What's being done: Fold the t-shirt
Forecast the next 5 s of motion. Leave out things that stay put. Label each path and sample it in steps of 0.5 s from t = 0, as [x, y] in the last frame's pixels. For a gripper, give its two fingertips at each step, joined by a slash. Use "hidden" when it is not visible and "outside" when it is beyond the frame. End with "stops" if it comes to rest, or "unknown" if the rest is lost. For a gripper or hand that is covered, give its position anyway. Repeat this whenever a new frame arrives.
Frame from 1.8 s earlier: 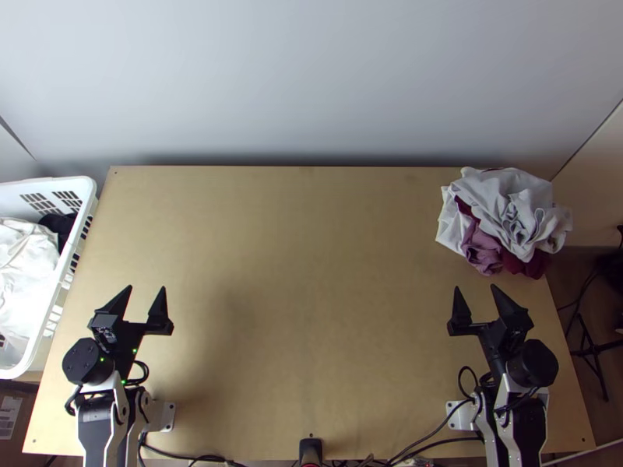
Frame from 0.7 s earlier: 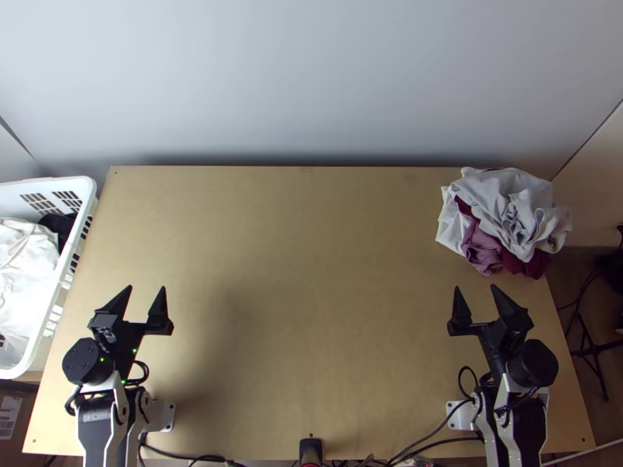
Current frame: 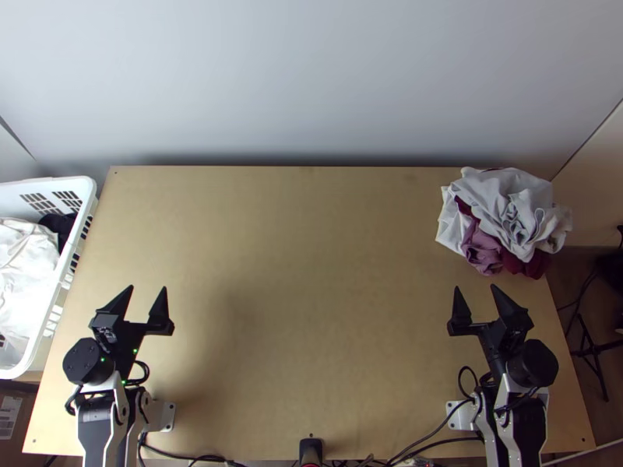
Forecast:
robot's left gripper: [136, 288]/[170, 290] [138, 286]/[172, 289] [128, 274]/[162, 273] [118, 244]/[153, 243] [121, 202]/[156, 202] [133, 182]/[165, 179] [95, 203]/[126, 193] [38, 229]/[68, 213] [0, 243]/[28, 225] outside outside
robot's right gripper: [453, 287]/[491, 285] [453, 286]/[492, 282] [467, 263]/[509, 260] [457, 216]/[500, 213] [422, 178]/[463, 172] [379, 169]/[417, 162] [343, 193]/[380, 180] [310, 221]/[345, 200] [290, 239]/[324, 216] [284, 249]/[318, 226] [281, 253]/[313, 231]

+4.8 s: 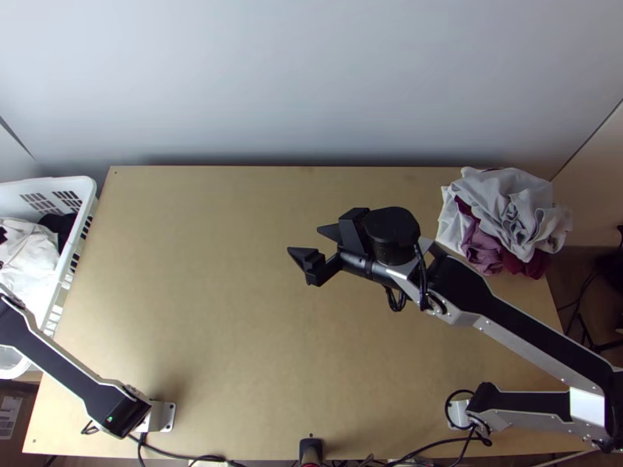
white t-shirt with orange print: [19, 278] [19, 278] [25, 276] [51, 267] [77, 257] [165, 273] [238, 290] [296, 309] [323, 316] stops
robot's left gripper: outside outside/[13, 260] [2, 263]/[2, 263] [41, 237]/[41, 237] [112, 222]/[112, 222] [219, 257]/[219, 257] [304, 309]/[304, 309] [373, 324]/[373, 324] [396, 317]/[420, 336] [359, 251]/[392, 264] [233, 191]/[266, 191]
robot's right gripper: [282, 251]/[315, 229] [275, 252]/[308, 231] [273, 255]/[306, 234] [276, 234]/[310, 215] [291, 216]/[326, 200] [335, 196]/[371, 187] [388, 172]/[424, 171] [430, 167]/[467, 169] [475, 166]/[514, 172] [464, 174]/[498, 182] [379, 237]/[411, 232]

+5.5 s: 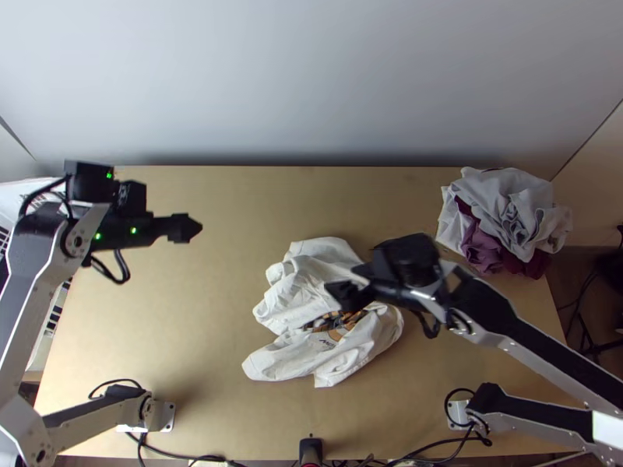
white t-shirt with orange print: [323, 316] [323, 316] [323, 316] [323, 316] [323, 316] [308, 296] [304, 265] [307, 245] [309, 243] [312, 237] [308, 226]
robot's left gripper: [171, 229]/[203, 228] [144, 265]/[175, 262] [130, 286]/[161, 281] [120, 293]/[152, 289] [123, 293]/[154, 289] [153, 294]/[183, 293] [207, 306]/[234, 309] [270, 333]/[293, 353] [297, 347]/[319, 373] [290, 339]/[290, 339] [224, 280]/[224, 280]
robot's right gripper: [320, 288]/[350, 271] [274, 326]/[302, 298] [253, 332]/[280, 303] [261, 316]/[276, 300] [262, 283]/[262, 283] [241, 203]/[241, 203] [287, 111]/[287, 111] [312, 94]/[312, 94] [323, 90]/[324, 89] [336, 86]/[336, 85] [354, 74]/[355, 74]

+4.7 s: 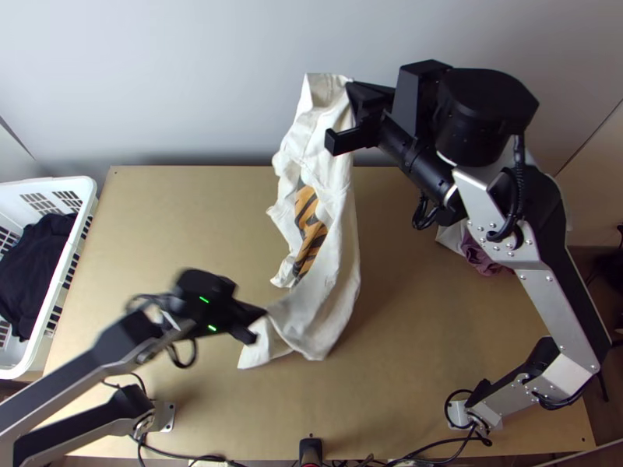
white t-shirt with orange print: [314, 228] [303, 225] [302, 225] [310, 228] [310, 229] [310, 230] [309, 231] [310, 210] [311, 175] [309, 210] [303, 249]
robot's left gripper: [261, 309]/[261, 309] [206, 257]/[206, 257] [187, 251]/[197, 241] [190, 269]/[204, 255] [227, 281]/[248, 272] [240, 277]/[263, 268] [262, 275]/[264, 274] [225, 234]/[225, 234] [98, 149]/[98, 149] outside outside
robot's right gripper: [345, 81]/[345, 81] [360, 70]/[360, 70] [365, 72]/[365, 72] [354, 81]/[354, 81] [352, 85]/[352, 85] [353, 88]/[353, 88] [350, 94]/[350, 94] [381, 74]/[381, 74] [528, 30]/[528, 30] outside outside

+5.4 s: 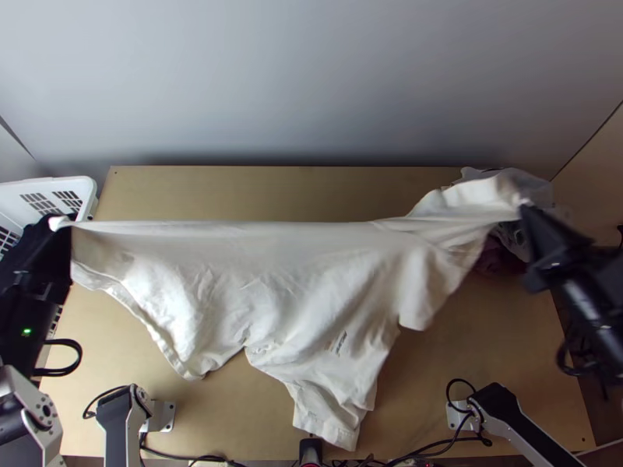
white t-shirt with orange print: [290, 293] [286, 290] [290, 274] [296, 264] [296, 277] [296, 283] [297, 289] stops
robot's left gripper: [63, 223]/[63, 223] [116, 220]/[116, 220] [159, 187]/[159, 187] [180, 180]/[180, 180] [182, 205]/[182, 205] [179, 216]/[179, 216] [180, 237]/[196, 240] [160, 261]/[189, 267] [168, 301]/[195, 306] [181, 311]/[206, 318] [178, 318]/[202, 329]
robot's right gripper: [526, 198]/[526, 198] [440, 207]/[440, 207] [420, 153]/[420, 153] [405, 143]/[405, 143] [408, 191]/[408, 191] [386, 251]/[386, 251] [384, 286]/[385, 286] [382, 307]/[415, 294] [377, 327]/[408, 312] [373, 338]/[401, 321] [363, 335]/[391, 317]

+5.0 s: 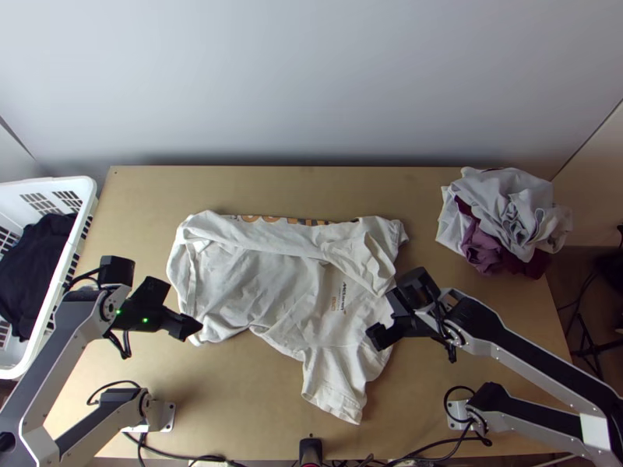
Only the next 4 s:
white t-shirt with orange print: [297, 293] [297, 293] [297, 293] [297, 293] [297, 293] [297, 293] [297, 292] [296, 285] [293, 268]
robot's left gripper: [178, 318]/[202, 329] [182, 330]/[205, 342] [191, 327]/[212, 336] [200, 333]/[208, 336] [203, 336]/[204, 336] [203, 335]/[204, 335] [203, 333]/[205, 334] [200, 322]/[202, 322] [175, 270]/[176, 270]
robot's right gripper: [363, 335]/[391, 317] [358, 339]/[384, 320] [350, 356]/[373, 336] [361, 365]/[382, 345] [360, 408]/[376, 381] [344, 421]/[363, 393] [349, 412]/[362, 390] [345, 374]/[346, 373] [361, 278]/[362, 278]

